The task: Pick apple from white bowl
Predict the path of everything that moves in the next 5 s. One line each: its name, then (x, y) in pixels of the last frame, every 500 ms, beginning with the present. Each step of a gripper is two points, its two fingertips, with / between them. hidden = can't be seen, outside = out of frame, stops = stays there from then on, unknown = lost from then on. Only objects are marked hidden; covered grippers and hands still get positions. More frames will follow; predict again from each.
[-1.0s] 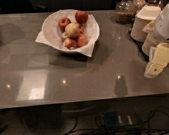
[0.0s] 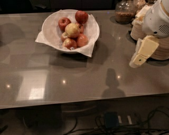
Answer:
robot gripper: (133, 66)/(132, 60) (115, 56)/(115, 50) (97, 46)/(98, 40) (80, 39)/(83, 33) (68, 39)/(71, 31) (66, 39)/(69, 31) (65, 37)/(69, 29) (65, 36)/(69, 28) stops

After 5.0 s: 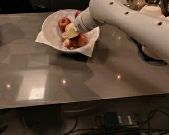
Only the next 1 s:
yellow apple: (72, 30) (70, 28) (69, 22)
robot gripper: (66, 35)/(69, 28) (65, 33)/(68, 26) (64, 28)/(68, 21)

